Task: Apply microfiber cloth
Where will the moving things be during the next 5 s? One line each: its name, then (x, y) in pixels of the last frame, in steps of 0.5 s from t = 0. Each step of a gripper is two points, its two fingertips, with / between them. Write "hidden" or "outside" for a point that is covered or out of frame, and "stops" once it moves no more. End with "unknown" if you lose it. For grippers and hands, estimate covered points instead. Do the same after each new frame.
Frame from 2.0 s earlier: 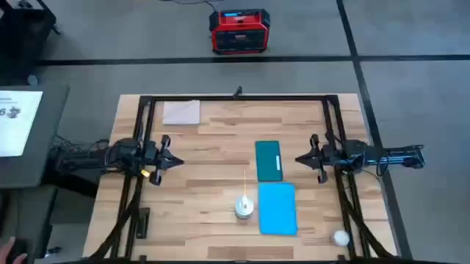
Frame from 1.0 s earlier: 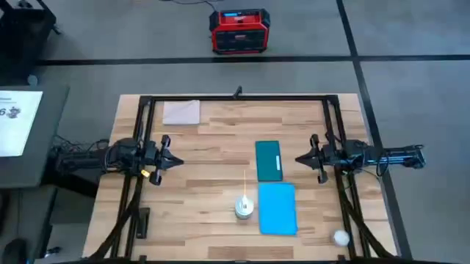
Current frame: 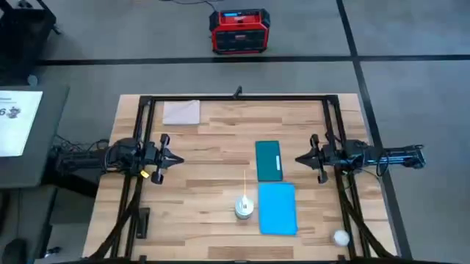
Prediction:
left gripper: (184, 160)/(184, 161) (185, 155)/(185, 157) (190, 152)/(190, 154) (206, 155)/(206, 156) (227, 158)/(227, 160) (240, 160)/(240, 161) (247, 161)/(247, 163) (250, 161)/(250, 162) (248, 164)/(248, 165) (259, 164)/(259, 165) (261, 165)/(261, 166)
right gripper: (295, 158)/(295, 160) (295, 158)/(295, 160) (295, 158)/(295, 160) (295, 158)/(295, 160) (295, 158)/(295, 160) (295, 158)/(295, 160) (295, 158)/(295, 160) (295, 159)/(295, 161) (298, 168)/(299, 169) stops

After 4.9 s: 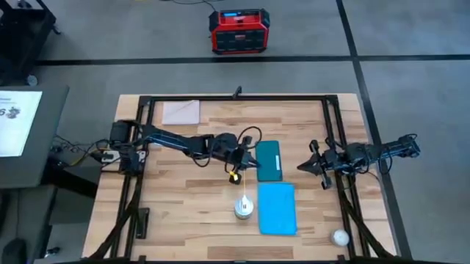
teal phone: (269, 161) (269, 161) (269, 161) (269, 161) (269, 161) (267, 161) (266, 161) (265, 161) (262, 161) (253, 160) (249, 160)
left gripper: (261, 165)/(261, 166) (264, 163)/(263, 165) (266, 161)/(266, 163) (269, 160)/(268, 161) (268, 161)/(267, 162) (266, 160)/(265, 162) (264, 160)/(263, 161) (262, 159)/(261, 161) (259, 159)/(258, 161) (249, 159)/(248, 160) (242, 155)/(241, 157)

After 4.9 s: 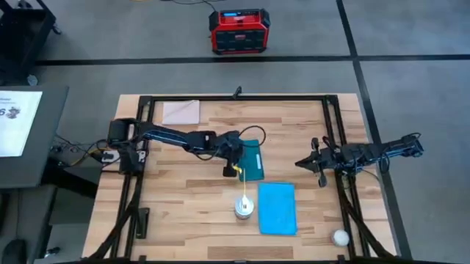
left gripper: (242, 156)/(242, 158) (239, 152)/(238, 154) (233, 149)/(232, 150) (221, 149)/(221, 151) (216, 151)/(215, 153) (217, 155)/(217, 157) (217, 155)/(217, 156) (217, 153)/(217, 154) stops
right gripper: (295, 163)/(295, 164) (292, 154)/(292, 157) (290, 148)/(289, 152) (288, 151)/(288, 152) (288, 152)/(288, 153) (286, 154)/(286, 155) (284, 155)/(284, 156) (281, 156)/(281, 158) stops

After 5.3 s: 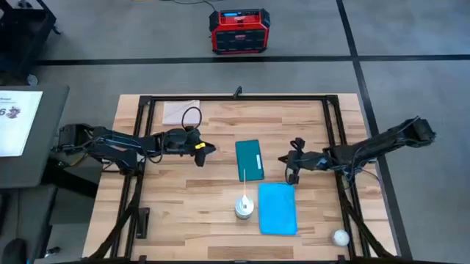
left gripper: (216, 148)/(216, 150) (222, 156)/(222, 158) (229, 160)/(229, 161) (231, 159)/(231, 161) (231, 158)/(227, 163) (230, 159)/(226, 163) (229, 160)/(224, 163) (231, 159)/(226, 164) (233, 158)/(229, 166) stops
right gripper: (278, 158)/(278, 160) (275, 159)/(275, 161) (274, 158)/(274, 159) (268, 158)/(268, 159) (264, 161)/(264, 162) (262, 161)/(262, 163) stops

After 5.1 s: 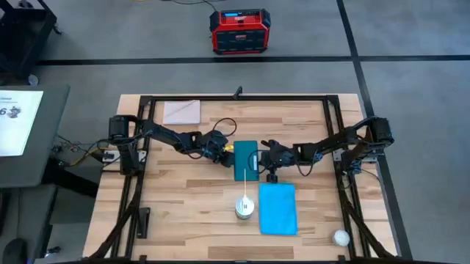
teal phone: (246, 161) (245, 160) (242, 160) (241, 160) (241, 160) (240, 159) (238, 158) (237, 157) (236, 158) stops
right gripper: (258, 162)/(258, 164) (257, 161)/(257, 163) (254, 161)/(254, 162) (253, 161)/(253, 162) (253, 161)/(253, 162) (251, 161)/(251, 162) (249, 161)/(249, 163) stops

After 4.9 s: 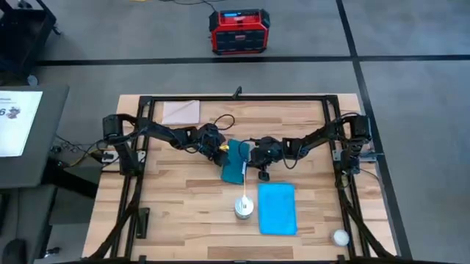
teal phone: (236, 161) (236, 160) (238, 158) (238, 157) (238, 153) (238, 150) (238, 147) stops
left gripper: (230, 161)/(225, 165) (228, 160)/(224, 166) (234, 156)/(228, 162) (235, 155)/(232, 158) (234, 153)/(232, 155) (233, 150)/(231, 152) stops
right gripper: (247, 163)/(247, 164) (247, 163)/(247, 164) (247, 163)/(247, 164) (249, 160)/(249, 161) (251, 155)/(251, 157) (252, 151)/(252, 153) (255, 146)/(255, 149) (259, 140)/(259, 144) (257, 137)/(259, 142) (256, 134)/(257, 139) (257, 133)/(258, 139)

